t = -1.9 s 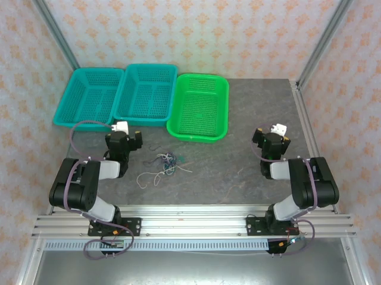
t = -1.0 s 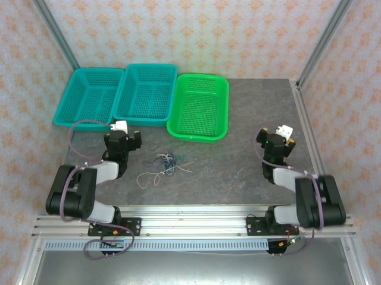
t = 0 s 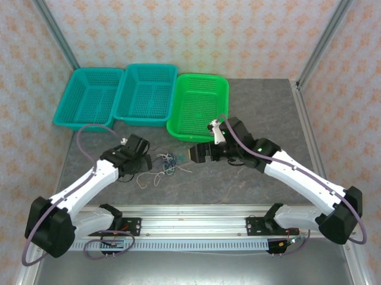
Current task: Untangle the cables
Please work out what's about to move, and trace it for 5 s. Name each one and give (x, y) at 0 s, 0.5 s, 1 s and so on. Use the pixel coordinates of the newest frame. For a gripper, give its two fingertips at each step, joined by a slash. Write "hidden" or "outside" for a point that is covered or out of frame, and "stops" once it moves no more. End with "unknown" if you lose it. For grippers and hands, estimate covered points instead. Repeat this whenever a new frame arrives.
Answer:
white cable: (154, 177) (154, 177) (156, 179) (160, 183) (163, 186) (163, 186) (163, 186) (161, 185) (156, 178) (171, 176) (191, 175)
white cable: (170, 164) (170, 164) (170, 164) (170, 164) (171, 164) (171, 164) (171, 164) (171, 164) (188, 168) (203, 167) (216, 165)
dark blue cable bundle: (166, 160) (166, 160) (166, 160) (166, 160) (166, 160) (166, 160) (166, 160) (166, 160) (182, 162) (198, 160) (212, 156)
robot's left gripper: (132, 166)/(146, 163) (136, 175)/(154, 173) (146, 175)/(157, 175) (160, 185)/(160, 185) (149, 194)/(159, 192) (149, 191)/(158, 192) (153, 191)/(153, 191) (152, 189)/(152, 189) (141, 182)/(141, 182) (128, 175)/(128, 175) (179, 172)/(189, 175)
robot's right gripper: (192, 153)/(210, 149) (178, 165)/(196, 160) (180, 160)/(199, 157) (185, 159)/(205, 158) (186, 158)/(206, 159) (187, 159)/(206, 160) (187, 164)/(206, 165) (164, 163)/(183, 163) (184, 161)/(184, 161) (240, 160)/(241, 160) (238, 155)/(238, 155)

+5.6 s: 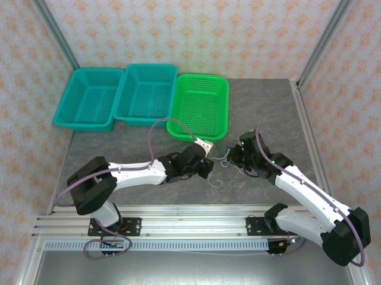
white cable: (215, 173) (184, 164) (163, 151) (177, 127) (191, 102) (199, 93) (199, 103) stops
white cable: (232, 163) (253, 165) (270, 167) (270, 168) (271, 170) (273, 171) (271, 169) (245, 154) (205, 163) (191, 173) (190, 175)
white cable: (228, 157) (250, 161) (268, 165) (268, 167) (269, 169) (269, 170) (266, 169) (246, 159) (208, 168) (201, 173) (201, 173)
green cable: (229, 153) (250, 161) (267, 168) (267, 169) (268, 170) (268, 170) (265, 167) (248, 165) (210, 171) (199, 178) (199, 179)
dark blue cable bundle: (230, 151) (247, 159) (261, 165) (262, 167) (262, 169) (262, 170) (259, 170) (247, 170) (218, 180) (207, 183) (206, 183)
robot's left gripper: (212, 163)/(213, 163) (180, 157)/(180, 157) (135, 157)/(135, 157) (155, 120)/(155, 120) (179, 61)/(180, 61) (183, 87)/(197, 86) (170, 103)/(186, 104) (162, 140)/(177, 141) (163, 150)/(178, 148) (169, 161)/(182, 159) (180, 166)/(184, 165)
robot's right gripper: (230, 155)/(231, 155) (260, 154)/(261, 156) (275, 159)/(275, 160) (262, 155)/(266, 163) (261, 151)/(266, 159) (262, 153)/(268, 163) (269, 151)/(280, 164) (254, 158)/(254, 158) (210, 170)/(210, 170) (199, 167)/(207, 164) (209, 160)/(218, 161)

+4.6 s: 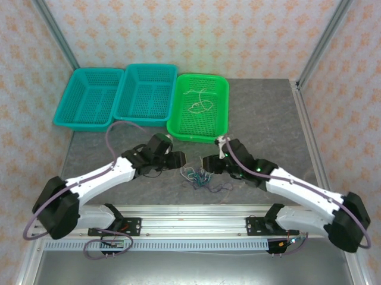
white cable: (190, 175) (190, 175) (190, 171) (190, 168) (184, 168) (179, 169) (178, 170) (136, 155) (140, 135) (184, 102) (204, 100)
white cable: (201, 173) (201, 173) (207, 174) (214, 174) (223, 173) (226, 174) (222, 176) (260, 174) (242, 170) (238, 165) (240, 168)
green cable: (199, 179) (199, 179) (205, 178) (212, 177) (220, 176) (225, 176) (226, 175) (261, 176) (243, 173) stops
dark blue cable bundle: (206, 183) (206, 183) (208, 181) (211, 178) (217, 176) (220, 175) (220, 176) (255, 178) (238, 175) (235, 171) (236, 173)
robot's left gripper: (172, 162)/(183, 160) (180, 166)/(183, 165) (183, 173)/(184, 173) (181, 166)/(181, 166) (147, 158)/(147, 158) (149, 164)/(149, 164) (140, 165)/(140, 165) (114, 166)/(114, 166) (133, 136)/(133, 136) (157, 69)/(157, 69) (195, 87)/(195, 87)
robot's right gripper: (204, 161)/(212, 159) (208, 161)/(217, 162) (196, 170)/(208, 171) (208, 168)/(209, 168) (245, 167)/(247, 168) (214, 158)/(233, 161) (223, 166)/(228, 166) (273, 164)/(275, 165) (243, 160)/(244, 161) (238, 158)/(239, 159) (240, 161)/(241, 162)

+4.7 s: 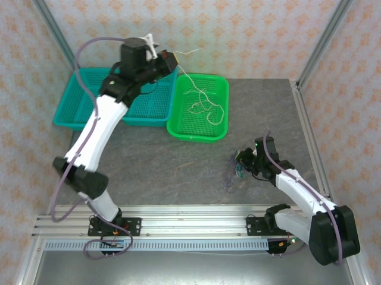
white cable: (201, 89) (206, 107) (205, 116) stops
white cable: (238, 164) (240, 170) (232, 173) (206, 178) (186, 182) (186, 182) (189, 183) (187, 183) (186, 183) (184, 185) (183, 185)
green cable: (239, 169) (241, 173) (233, 178) (207, 179) (186, 180) (187, 181) (187, 182) (186, 183) (185, 183) stops
dark blue cable bundle: (235, 170) (237, 175) (229, 179) (205, 181) (185, 183) (186, 184) (187, 185) (186, 185) (185, 185) (183, 185) (182, 184)
robot's left gripper: (175, 59)/(175, 59) (190, 105)/(200, 104) (176, 93)/(194, 91) (152, 138)/(171, 138) (157, 157)/(167, 156) (168, 167)/(182, 164) (178, 174)/(178, 174) (178, 173)/(178, 173) (174, 172)/(175, 172) stops
robot's right gripper: (238, 158)/(240, 159) (241, 162)/(242, 163) (230, 165)/(231, 166) (176, 168)/(189, 165) (205, 158)/(218, 157) (195, 170)/(206, 170) (188, 172)/(198, 175) (193, 173)/(196, 174) (191, 172)/(197, 176) (183, 171)/(193, 179) (183, 172)/(187, 175)

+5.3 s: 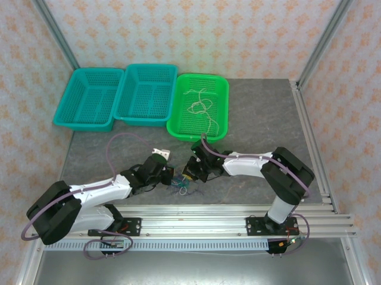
white cable: (183, 186) (185, 175) (209, 163) (232, 151) (244, 142) (231, 149) (231, 150) (230, 152) (230, 154) (235, 150) (267, 153)
green cable: (183, 184) (174, 177) (190, 172) (205, 167) (221, 164) (227, 166) (223, 165) (219, 165) (214, 165) (211, 161) (196, 165)
dark blue cable bundle: (182, 184) (171, 179) (164, 177) (157, 175) (155, 173) (158, 173) (158, 173) (158, 173) (158, 173) hidden (149, 173)
robot's left gripper: (172, 170)/(172, 170) (159, 168)/(160, 168) (148, 169)/(149, 169) (134, 171)/(134, 171) (127, 172)/(133, 169) (166, 154)/(182, 158) (202, 163)/(218, 172) (204, 164)/(211, 164) (195, 164)/(195, 164) (166, 167)/(166, 167) (147, 169)/(147, 169)
robot's right gripper: (184, 174)/(185, 175) (207, 165)/(207, 165) (252, 148)/(252, 148) (281, 130)/(281, 130) (289, 116)/(289, 116) (254, 131)/(254, 131) (254, 132)/(254, 132) (254, 133)/(254, 133) (267, 138)/(267, 138) (298, 132)/(298, 132) (325, 132)/(325, 132)

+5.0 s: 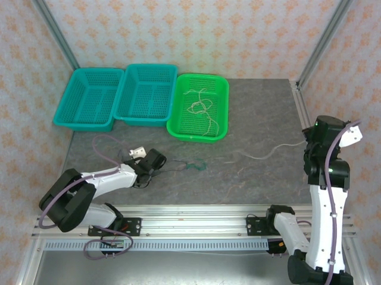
white cable: (267, 153) (270, 118) (274, 84) (223, 65) (204, 84) (203, 120) stops
robot's left gripper: (147, 169)/(147, 169) (145, 170)/(153, 167) (140, 153)/(160, 148) (147, 147)/(166, 146) (144, 148)/(162, 147) (142, 154)/(161, 152) (157, 160)/(175, 159) (172, 157)/(186, 157) (181, 160)/(182, 160) (188, 153)/(188, 153) (185, 155)/(191, 155)
robot's right gripper: (324, 132)/(324, 132) (312, 111)/(312, 111) (303, 58)/(303, 58) (260, 3)/(260, 3) (204, 64)/(204, 64) (193, 101)/(205, 102) (230, 79)/(248, 81) (236, 138)/(253, 143) (223, 147)/(238, 152) (204, 152)/(216, 160) (203, 155)/(203, 155)

